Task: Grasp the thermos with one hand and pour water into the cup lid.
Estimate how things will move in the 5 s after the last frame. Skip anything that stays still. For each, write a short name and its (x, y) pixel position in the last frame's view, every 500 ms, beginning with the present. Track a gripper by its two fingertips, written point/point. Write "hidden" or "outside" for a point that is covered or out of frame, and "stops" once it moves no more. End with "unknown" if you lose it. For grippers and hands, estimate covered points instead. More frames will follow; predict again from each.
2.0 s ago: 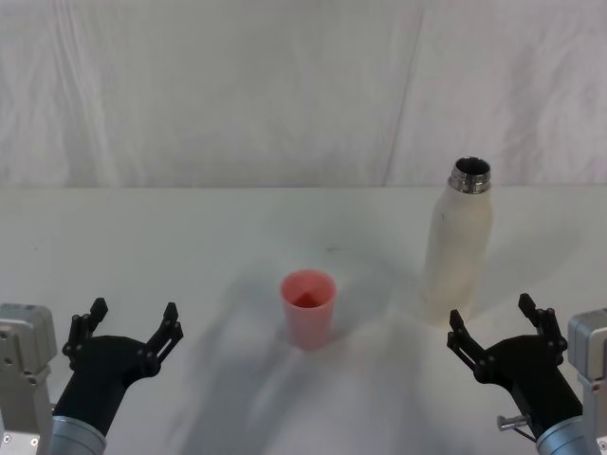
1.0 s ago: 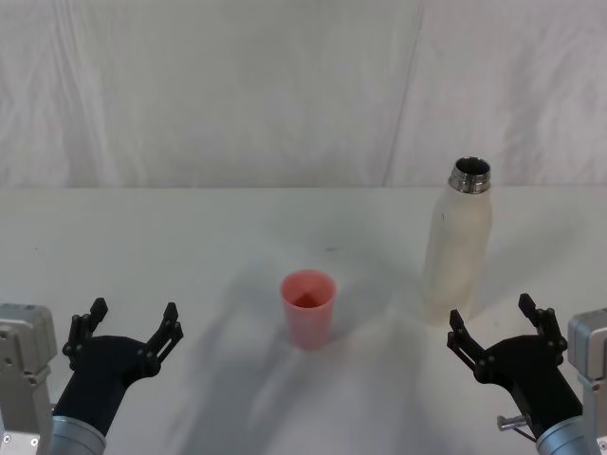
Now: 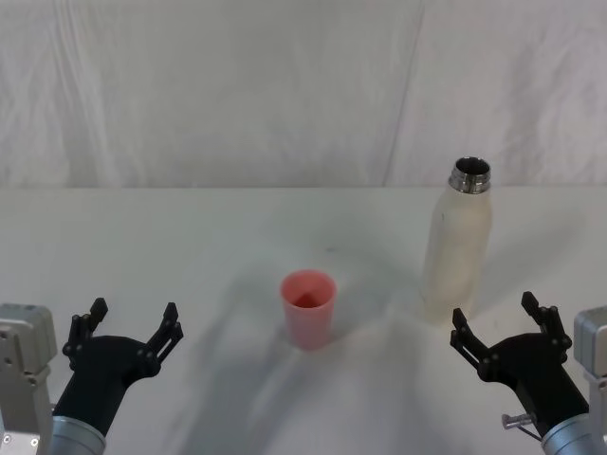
robot's right gripper: (457, 299)/(523, 286) (455, 282)/(520, 268) (449, 258)/(511, 244) (446, 241)/(507, 226) (443, 225)/(504, 212) (440, 222)/(500, 211) (433, 231)/(491, 222) (432, 238)/(489, 230) (430, 238)/(486, 231) (431, 234)/(487, 228) (429, 227)/(484, 221)

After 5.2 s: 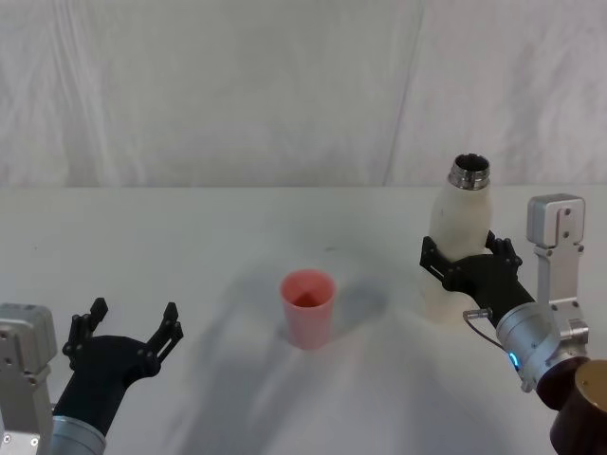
cream thermos bottle: (457, 243) (454, 242) (455, 242) (455, 242) (455, 242) (453, 235) (446, 219) (442, 225) (447, 231) (451, 237) (446, 242)
robot's right gripper: (427, 229)/(482, 223) (422, 234)/(476, 228) (421, 237)/(475, 232) (422, 237)/(474, 232) (422, 236)/(474, 232) (422, 236)/(474, 231) (415, 220)/(469, 198) (413, 226)/(461, 189) (417, 237)/(460, 194) (428, 246)/(466, 201) (428, 251)/(462, 205)

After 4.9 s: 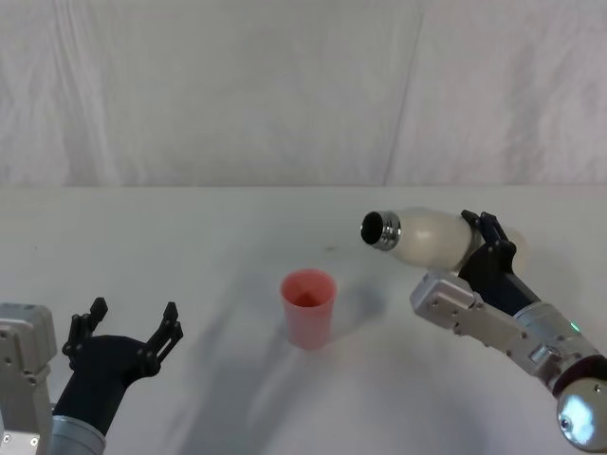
cream thermos bottle: (449, 243) (436, 238) (425, 232) (415, 230) (410, 228) (408, 227) (407, 224) (409, 221) (412, 222) stops
robot's right gripper: (428, 250)/(464, 204) (419, 248)/(450, 201) (409, 242)/(437, 194) (401, 240)/(425, 191) (395, 238)/(418, 190) (394, 235)/(415, 187) (394, 233)/(412, 186) (396, 230)/(413, 182) (399, 231)/(416, 183) stops

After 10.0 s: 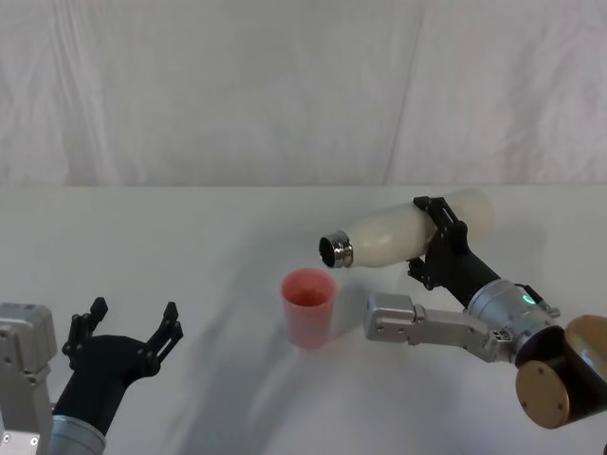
cream thermos bottle: (410, 229) (417, 232) (423, 234) (431, 236) (445, 236) (458, 237) (460, 232) (452, 225) (445, 224) (436, 229) (429, 233)
robot's right gripper: (399, 240)/(414, 192) (402, 238)/(420, 190) (399, 235)/(428, 187) (405, 248)/(446, 202) (419, 240)/(470, 206) (426, 234)/(480, 216) (428, 230)/(481, 221) (425, 220)/(477, 210) (411, 219)/(462, 208) (399, 226)/(450, 215) (398, 229)/(448, 219)

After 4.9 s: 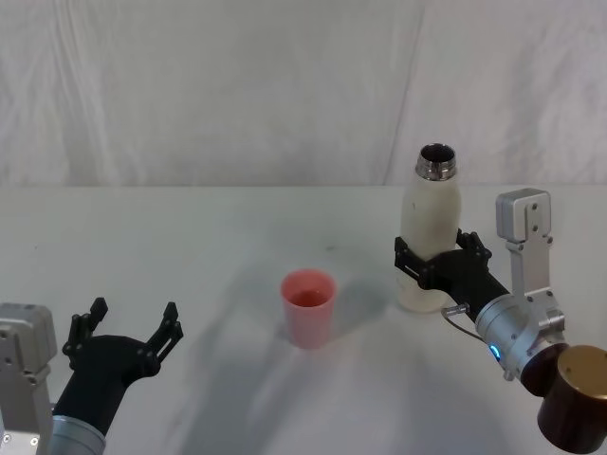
robot's right gripper: (398, 229)/(448, 218) (397, 231)/(447, 220) (398, 233)/(447, 223) (397, 233)/(448, 223) (397, 234)/(448, 223) (398, 234)/(449, 223) (406, 237)/(458, 226) (407, 243)/(458, 232) (414, 251)/(466, 240) (427, 255)/(481, 244) (437, 249)/(493, 240)

